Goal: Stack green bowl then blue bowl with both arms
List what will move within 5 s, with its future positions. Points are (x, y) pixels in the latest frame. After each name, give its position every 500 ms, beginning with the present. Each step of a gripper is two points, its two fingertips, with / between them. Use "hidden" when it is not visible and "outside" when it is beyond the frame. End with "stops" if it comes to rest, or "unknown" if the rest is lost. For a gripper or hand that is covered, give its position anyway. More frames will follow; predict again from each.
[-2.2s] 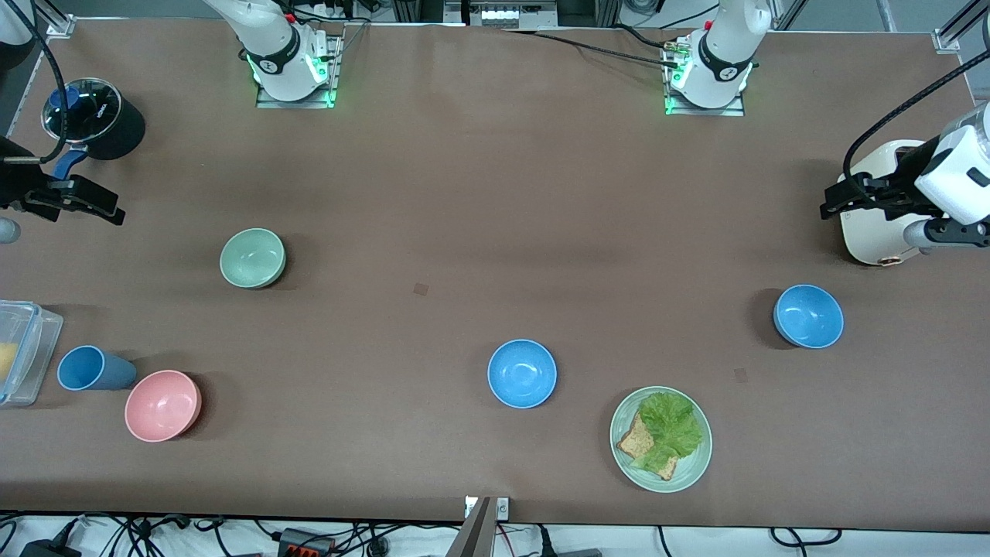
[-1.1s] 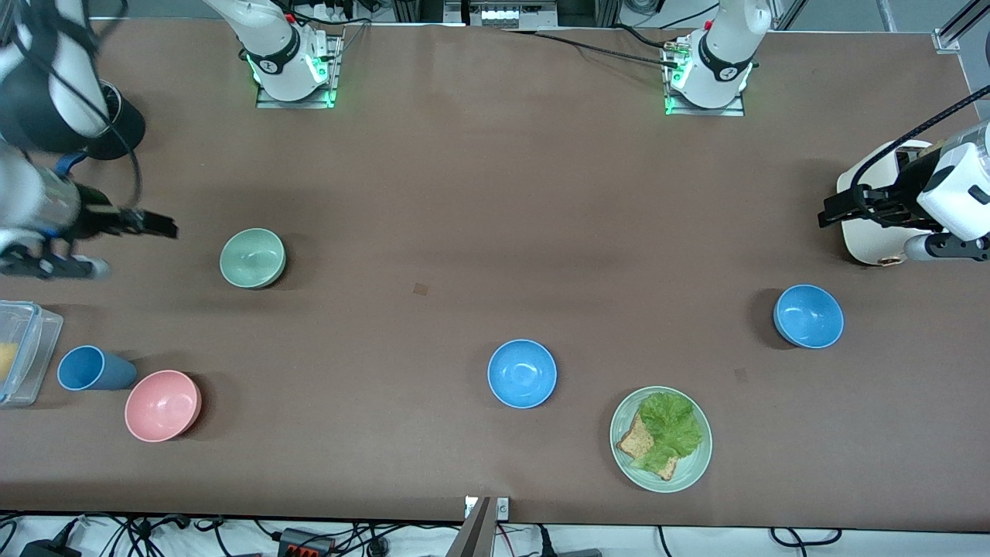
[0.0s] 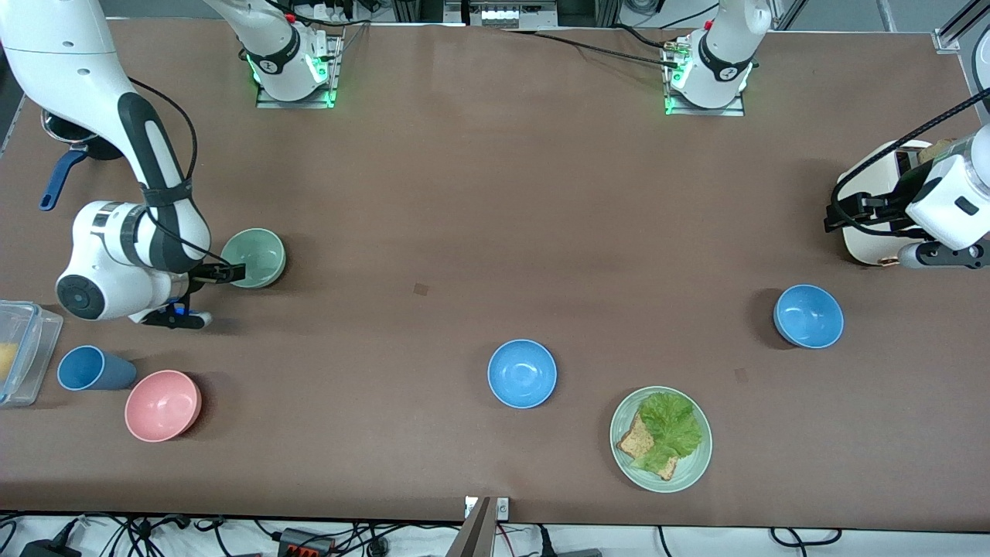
green bowl: (252, 258) (252, 258) (310, 252) (368, 246) (438, 234) (476, 226) (498, 221) stops
robot's left gripper: (828, 227)/(888, 226) (828, 227)/(888, 226) (830, 227)/(890, 226) (827, 227)/(887, 226) (827, 226)/(887, 226) (827, 226)/(887, 226) (829, 226)/(888, 226) (830, 226)/(889, 225) (827, 228)/(886, 227) (835, 245)/(891, 243) (858, 265)/(906, 266)
robot's right gripper: (201, 265)/(240, 269) (218, 257)/(236, 258) (235, 257)/(238, 257) (301, 262)/(303, 261) (413, 236)/(415, 236) (462, 229)/(464, 229) (466, 229)/(473, 227) (412, 240)/(453, 237) (252, 282)/(302, 290) (127, 284)/(179, 294) (43, 262)/(104, 269)

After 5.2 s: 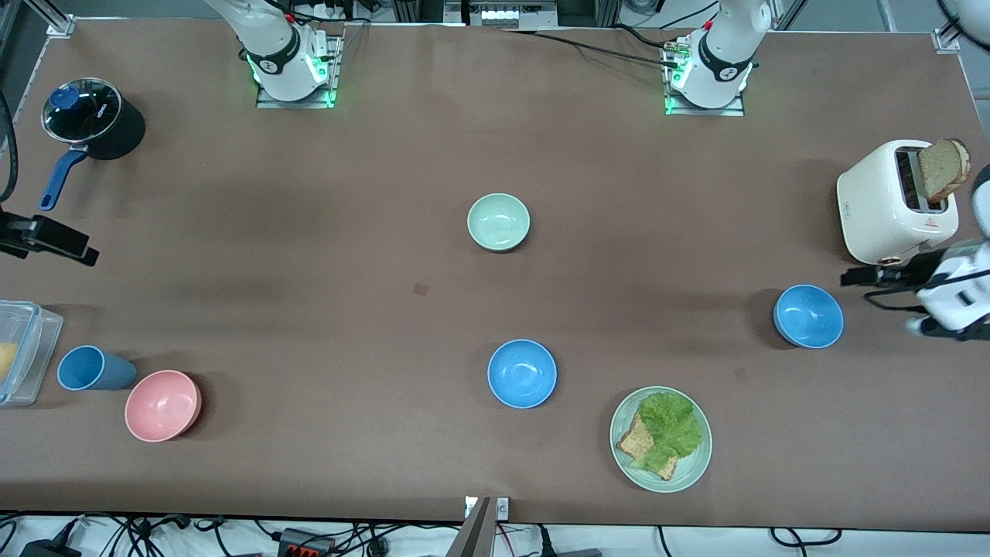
blue bowl: (807, 316) (807, 316) (807, 316) (807, 316) (807, 316) (798, 310) (778, 297) (727, 280) (647, 270) (572, 254) (532, 233)
robot's left gripper: (844, 280)/(891, 283) (820, 300)/(862, 308) (818, 304)/(856, 313) (816, 312)/(844, 319) (820, 316)/(838, 322) (826, 320)/(828, 320) (805, 308)/(807, 309) (755, 283)/(757, 283) (671, 265)/(673, 264) (593, 246)/(595, 245) (561, 223)/(563, 223)
robot's right gripper: (31, 253)/(93, 260) (30, 235)/(93, 241) (50, 218)/(111, 223) (60, 211)/(120, 215) stops

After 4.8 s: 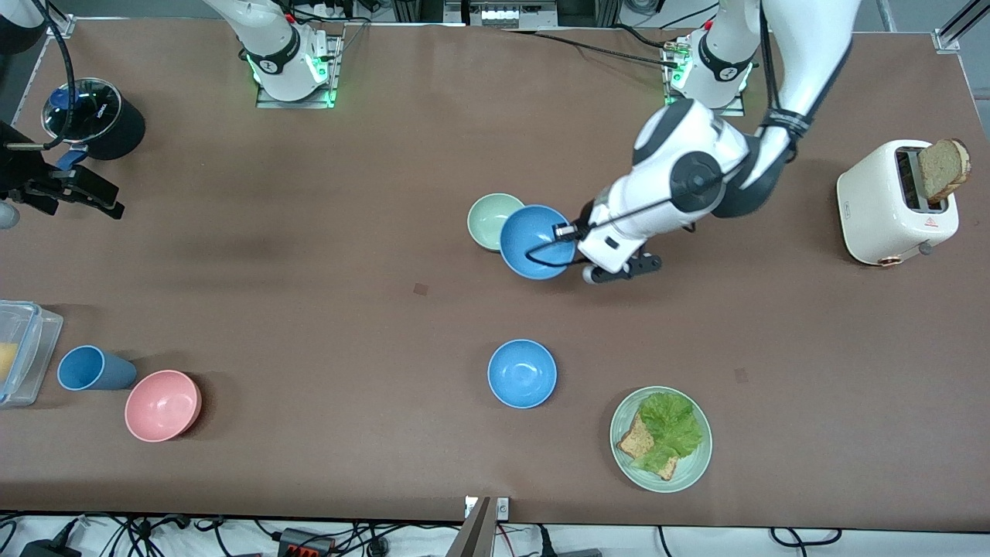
blue bowl: (538, 241) (523, 220) (514, 218) (505, 217) (497, 215) stops
robot's left gripper: (566, 236)/(568, 235) (548, 214)/(550, 214) (530, 206)/(532, 206) (521, 206)/(523, 205) (519, 205)/(520, 205) (521, 207)/(523, 207) (523, 212)/(527, 210) (520, 219)/(533, 213) (534, 221)/(548, 214) (579, 232)/(595, 223) (642, 231)/(684, 222)

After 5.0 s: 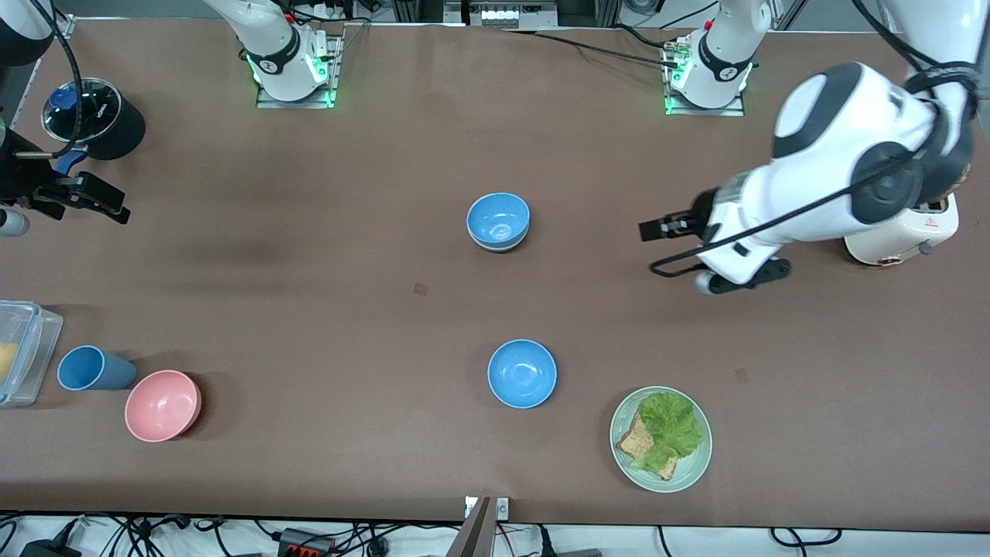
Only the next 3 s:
robot's left gripper: (645, 232)/(688, 223) (683, 251)/(734, 245) (732, 257)/(788, 250) (775, 237)/(832, 225) (786, 227)/(848, 224) (805, 223)/(865, 223) (795, 217)/(855, 218)

